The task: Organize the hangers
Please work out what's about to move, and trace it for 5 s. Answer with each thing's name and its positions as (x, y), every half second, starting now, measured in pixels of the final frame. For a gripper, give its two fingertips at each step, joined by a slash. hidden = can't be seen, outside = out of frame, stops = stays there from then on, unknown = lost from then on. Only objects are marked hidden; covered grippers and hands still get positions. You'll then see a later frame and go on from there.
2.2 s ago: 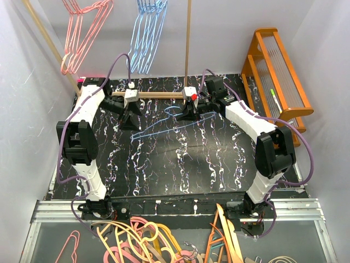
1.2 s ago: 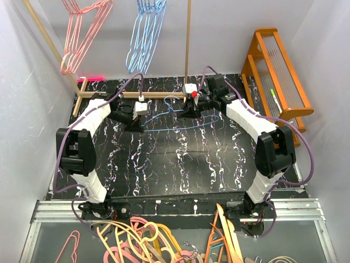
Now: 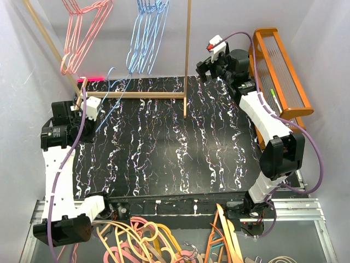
light blue wire hanger: (111, 100) (97, 49) (107, 28) (110, 20) (108, 18) (111, 17) (116, 16) (119, 16) (119, 18) (99, 33) (121, 86)
robot's left gripper: (95, 134)/(96, 134) (83, 90)/(84, 90) (96, 69)/(97, 70) (99, 59)/(99, 59) (99, 57)/(100, 57) (102, 56)/(103, 56) (111, 60)/(112, 60) (109, 52)/(109, 52) (113, 56)/(114, 56) (90, 74)/(91, 74) (104, 130)/(105, 130)
robot's right gripper: (196, 69)/(213, 56) (195, 80)/(210, 67) (196, 86)/(211, 74) (196, 88)/(210, 75) (195, 89)/(210, 76) (195, 91)/(210, 78) (195, 91)/(210, 78) (195, 90)/(210, 78) (195, 95)/(209, 83) (190, 105)/(200, 89) (185, 118)/(186, 99)

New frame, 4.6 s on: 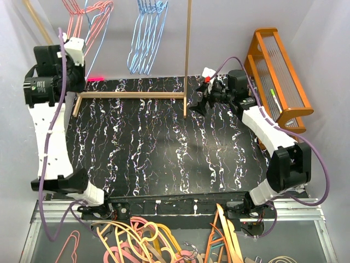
light blue wire hanger: (94, 37) (131, 103) (141, 113) (116, 85) (91, 57) (81, 38) (95, 37) (106, 35) (117, 32) (116, 44) (118, 36)
wooden clothes rack: (119, 51) (119, 51) (119, 51) (119, 52) (119, 52) (119, 54) (121, 58) (122, 60) stops
bunch of light blue hangers: (147, 34) (152, 34) (150, 33) (149, 34) (149, 35) (149, 36) (149, 39) stops
robot's left gripper: (85, 83)/(86, 83) (109, 136)/(110, 137) (114, 144)/(115, 145) (111, 141)/(112, 142) (81, 118)/(82, 118) (78, 80)/(79, 80) (88, 79)/(89, 79) (98, 77)/(98, 77) (106, 72)/(107, 72) (103, 84)/(104, 84) (101, 68)/(102, 68)
robot's right gripper: (188, 107)/(196, 90) (185, 118)/(186, 99) (179, 104)/(184, 85) (180, 91)/(195, 82) (180, 77)/(186, 74) (183, 79)/(186, 78) (187, 86)/(190, 84) stops

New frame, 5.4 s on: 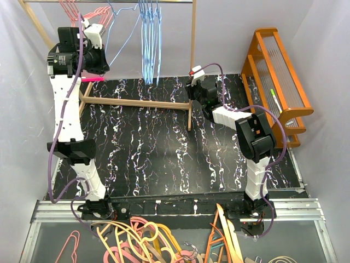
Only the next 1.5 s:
light blue wire hanger: (120, 28) (134, 30) (140, 35) (142, 39)
robot's left gripper: (109, 68)/(110, 68) (128, 65)/(132, 66) (87, 79)/(109, 82) (75, 89)/(99, 88)
robot's right gripper: (186, 88)/(189, 86) (185, 88)/(190, 86) (177, 96)/(192, 87) (189, 93)/(205, 84)

